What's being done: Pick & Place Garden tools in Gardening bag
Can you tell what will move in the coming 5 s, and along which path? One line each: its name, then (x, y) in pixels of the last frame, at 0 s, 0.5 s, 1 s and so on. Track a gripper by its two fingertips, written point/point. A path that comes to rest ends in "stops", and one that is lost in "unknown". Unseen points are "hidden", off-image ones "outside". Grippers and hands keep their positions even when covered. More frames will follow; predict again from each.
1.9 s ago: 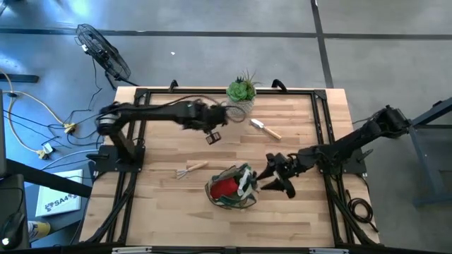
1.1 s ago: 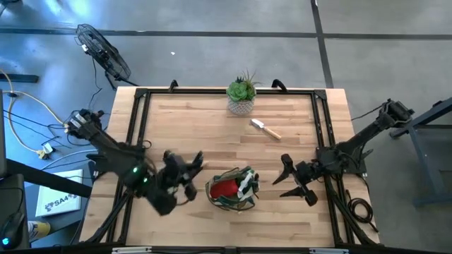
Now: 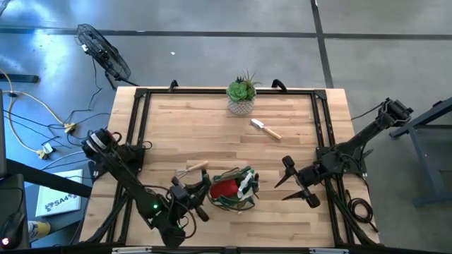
robot's left gripper: (209, 179)/(211, 181) (217, 174)/(219, 175) (214, 183)/(216, 185) (217, 182)/(219, 184) (218, 185)/(222, 189) (215, 180)/(223, 189) (212, 176)/(221, 185) (212, 173)/(221, 182) (217, 179)/(225, 190) (220, 183)/(226, 194) (220, 184)/(227, 195)
robot's right gripper: (281, 199)/(275, 188) (282, 201)/(275, 190) (282, 201)/(275, 190) (282, 201)/(275, 190) (284, 203)/(276, 193) (285, 204)/(277, 194) (276, 186)/(273, 175) (274, 147)/(276, 141) (274, 140)/(277, 136) (273, 135)/(276, 131) (275, 137)/(279, 132)

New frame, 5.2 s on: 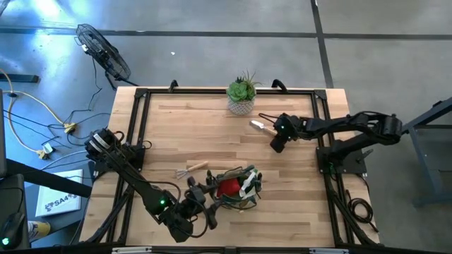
wooden-handled trowel: (266, 130) (275, 155) (284, 181) (286, 202) (278, 218) (262, 205) (250, 199) (242, 201) (241, 201) (250, 196) (253, 194)
robot's left gripper: (221, 185)/(227, 197) (223, 193)/(228, 204) (224, 195)/(229, 207) (224, 196)/(229, 208) (224, 199)/(228, 212) (213, 217)/(216, 229) (214, 215)/(217, 227) (211, 221)/(213, 233) (209, 225)/(211, 236) stops
robot's right gripper: (276, 137)/(278, 134) (283, 139)/(284, 137) (288, 156)/(288, 154) (316, 228)/(316, 226) (309, 231)/(309, 228) (292, 204)/(293, 202) (275, 204)/(275, 202) (269, 199)/(269, 196) (274, 199)/(275, 196) (280, 196)/(281, 194) (278, 194)/(280, 189)

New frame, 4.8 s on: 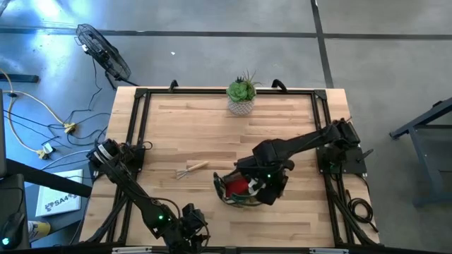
robot's right gripper: (280, 195)/(281, 193) (274, 189)/(277, 184) (262, 191)/(265, 186) (252, 199)/(255, 194) (278, 175)/(280, 169) (296, 177)/(299, 170) (280, 184)/(282, 178) (266, 192)/(267, 186) (261, 182)/(262, 176) (286, 168)/(289, 162) (277, 193)/(279, 187)

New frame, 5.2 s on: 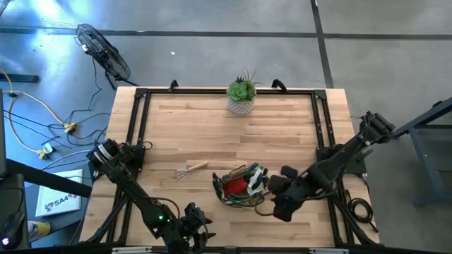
robot's left gripper: (213, 223)/(216, 234) (213, 223)/(216, 235) (213, 223)/(216, 235) (213, 223)/(216, 234) (213, 223)/(216, 235) (214, 223)/(216, 235) (214, 224)/(216, 236) (214, 224)/(216, 236) (214, 224)/(216, 236) (218, 215)/(222, 226) (198, 193)/(202, 204)
robot's right gripper: (271, 200)/(272, 193) (260, 194)/(261, 188) (255, 188)/(255, 181) (281, 192)/(282, 185) (281, 192)/(282, 190) (273, 193)/(273, 193) (264, 191)/(264, 191) (260, 190)/(260, 190) (267, 194)/(267, 194) (292, 187)/(292, 187) (288, 221)/(288, 221)

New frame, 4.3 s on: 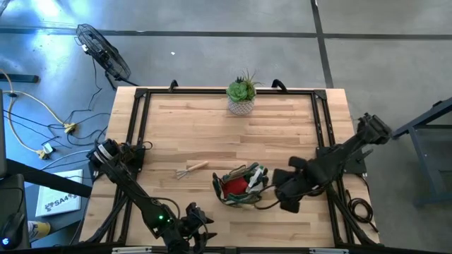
wooden-handled trowel: (255, 193) (255, 193) (255, 193) (255, 193) (256, 193) (255, 181) (254, 170) stops
robot's left gripper: (214, 222)/(218, 234) (211, 206)/(215, 217) (190, 168)/(194, 179) (208, 145)/(212, 155) (216, 163)/(219, 173) (227, 182)/(228, 193) (233, 195)/(233, 207) (231, 192)/(230, 204) (216, 181)/(216, 193) (208, 154)/(211, 165) (195, 162)/(197, 172)
robot's right gripper: (283, 188)/(284, 188) (292, 202)/(292, 202) (281, 229)/(281, 229) (249, 224)/(249, 224) (251, 205)/(251, 205) (256, 182)/(256, 182) (259, 164)/(259, 164) (264, 169)/(264, 168) (273, 182)/(273, 182) (276, 208)/(276, 208) (275, 210)/(275, 210)

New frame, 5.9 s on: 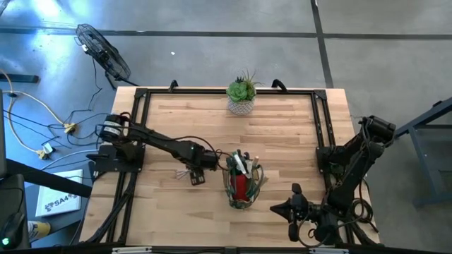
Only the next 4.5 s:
wooden-handled hand rake: (192, 169) (192, 169) (192, 169) (201, 179) (211, 193) (216, 186) (220, 180) (223, 175) (221, 169) (231, 172)
robot's left gripper: (196, 162)/(199, 171) (195, 164)/(197, 171) (196, 167)/(197, 170) (197, 169)/(198, 172) (217, 187)/(218, 191) (223, 186)/(223, 189) (225, 179)/(224, 182) (222, 169)/(221, 173) (223, 165)/(222, 168) (236, 168)/(236, 171)
robot's right gripper: (270, 208)/(270, 208) (270, 210)/(270, 210) (270, 210)/(270, 210) (273, 214)/(273, 214) (281, 219)/(281, 219) (285, 228)/(285, 228) (282, 229)/(282, 229) (281, 232)/(281, 232) (279, 230)/(279, 230) (277, 229)/(277, 229)

